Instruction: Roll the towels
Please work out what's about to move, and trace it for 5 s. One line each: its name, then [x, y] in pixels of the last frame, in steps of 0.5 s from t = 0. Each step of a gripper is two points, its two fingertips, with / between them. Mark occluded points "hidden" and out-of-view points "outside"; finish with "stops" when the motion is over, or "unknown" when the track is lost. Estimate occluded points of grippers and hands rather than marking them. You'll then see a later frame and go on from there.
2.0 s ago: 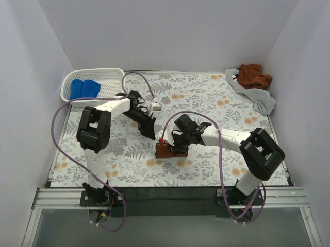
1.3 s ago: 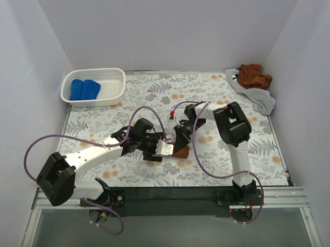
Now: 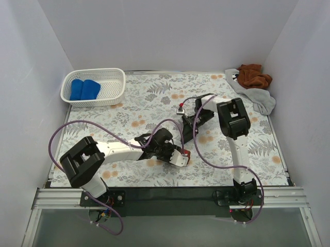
rolled brown towel: [174, 153] [170, 151] [146, 109] [122, 80] [106, 80] [107, 87] [113, 88] stops
robot's left gripper: [173, 152]/[171, 158] [168, 149]/[168, 154] [153, 116]/[156, 118] [114, 78]/[118, 79] [100, 82]/[106, 82] [104, 94]/[109, 93] [110, 94]/[115, 94] [112, 94]/[117, 93] [111, 94]/[118, 93] [109, 92]/[118, 91] [106, 88]/[120, 86]
robot's right gripper: [181, 142]/[182, 144] [196, 128]/[199, 126] [201, 130]/[205, 128] [201, 131]/[205, 129] [201, 132]/[205, 130] [201, 132]/[206, 131] [202, 135]/[206, 134] stops

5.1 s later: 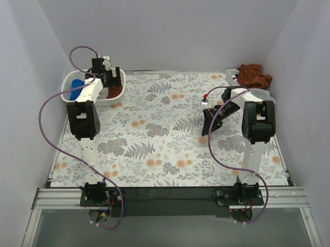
loose brown towel with white tag: [254, 77] [254, 77] [254, 77] [254, 77] [254, 77] [254, 77] [249, 69] [203, 78] [182, 109] [186, 124] [187, 124]
robot's left gripper: [104, 85]/[120, 84] [103, 63]/[121, 67] [121, 72]/[136, 80] [124, 84]/[138, 92] [125, 86]/[139, 93] [125, 85]/[139, 93] [125, 83]/[139, 90] [122, 84]/[137, 91] [121, 87]/[135, 98] [147, 121]/[149, 131] [154, 130]/[155, 140]
robot's right gripper: [202, 135]/[207, 134] [207, 112]/[214, 109] [247, 71]/[259, 66] [253, 78]/[262, 72] [253, 82]/[260, 77] [260, 83]/[260, 82] [265, 53]/[266, 53] [210, 48]/[210, 47] [204, 94]/[205, 93] [213, 127]/[219, 122] [210, 117]/[214, 114]

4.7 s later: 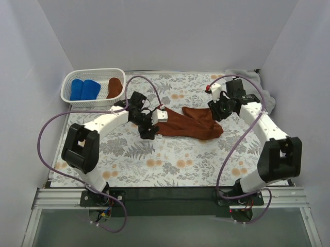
loose brown towel with white tag: [187, 124] [187, 124] [187, 124] [187, 124] [186, 125] [191, 122] [195, 119] [196, 119] [191, 122] [187, 126] [187, 126]
robot's left gripper: [153, 129]/[154, 138] [155, 131]/[156, 141] [156, 132]/[156, 134] [156, 133]/[156, 135] [151, 136]/[151, 137] [136, 127]/[137, 128] [134, 133]/[134, 134] [131, 130]/[131, 132] [133, 122]/[133, 124] stops
robot's right gripper: [213, 118]/[217, 115] [207, 107]/[213, 104] [197, 105]/[204, 101] [182, 111]/[188, 105] [195, 105]/[196, 105] [251, 81]/[252, 81] [245, 90]/[246, 90] [256, 83]/[257, 83] [232, 99]/[235, 99] [232, 109]/[241, 107] [228, 132]/[233, 130]

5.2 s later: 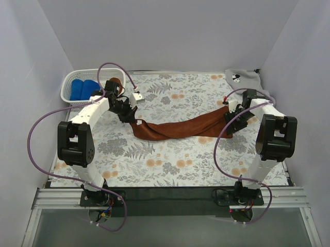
loose brown towel with white tag: [187, 127] [187, 127] [186, 117] [188, 109] [187, 119] [183, 134] [183, 130] [183, 130] [183, 130] [183, 130] [186, 131]
robot's left gripper: [135, 121]/[135, 122] [135, 121]/[135, 123] [134, 105]/[135, 106] [127, 95]/[128, 97] [114, 105]/[116, 107] [127, 107]/[128, 109] [125, 96]/[131, 103] [128, 134]/[130, 138] [129, 136]/[131, 141] [129, 136]/[131, 141] [131, 139]/[133, 142]
robot's right gripper: [227, 134]/[233, 132] [229, 136]/[229, 136] [237, 105]/[238, 105] [255, 93]/[256, 92] [264, 106]/[264, 106] [243, 112]/[244, 112] [240, 106]/[251, 104] [238, 145]/[243, 143] [237, 142]/[241, 142] [235, 140]/[237, 140] [245, 142]/[246, 142]

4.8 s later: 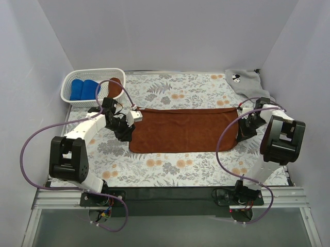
loose brown towel with white tag: [183, 130] [190, 132] [184, 140] [181, 143] [181, 143] [181, 143] [181, 143] [181, 143] [181, 142] [181, 140] [181, 139]
robot's left gripper: [130, 137]/[132, 141] [135, 146]/[136, 148] [127, 160]/[127, 161] [124, 136]/[126, 142] [130, 120]/[133, 125] [130, 116]/[133, 120] [129, 117]/[133, 122] [127, 117]/[131, 121] [127, 118]/[130, 122] [127, 120]/[128, 121] [126, 119]/[127, 120]
robot's right gripper: [238, 141]/[238, 141] [248, 151]/[248, 151] [247, 155]/[248, 154] [247, 136]/[252, 134] [234, 115]/[238, 114] [226, 115]/[229, 112] [230, 118]/[234, 113] [230, 115]/[231, 113] stops

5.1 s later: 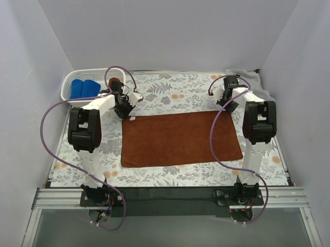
loose brown towel with white tag: [181, 139] [180, 135] [181, 134] [181, 134] [181, 134] [181, 134] [182, 134] [182, 134] [183, 135] [183, 134] [187, 131]
robot's left gripper: [126, 117]/[127, 118] [127, 112]/[128, 113] [126, 109]/[130, 113] [126, 123]/[128, 127] [124, 146]/[125, 149] [125, 147]/[126, 149] [125, 153]/[126, 155] [123, 157]/[124, 158] [123, 156]/[123, 157] [123, 149]/[124, 153] [132, 119]/[134, 124]
robot's right gripper: [232, 112]/[232, 112] [233, 111]/[234, 110] [234, 109]/[237, 106] [234, 124]/[240, 118] [236, 155]/[237, 154] [239, 154]/[240, 153] [240, 154]/[240, 154] [241, 155]/[242, 155] [243, 156]/[244, 155] [235, 149]/[239, 146] [233, 112]/[237, 110]

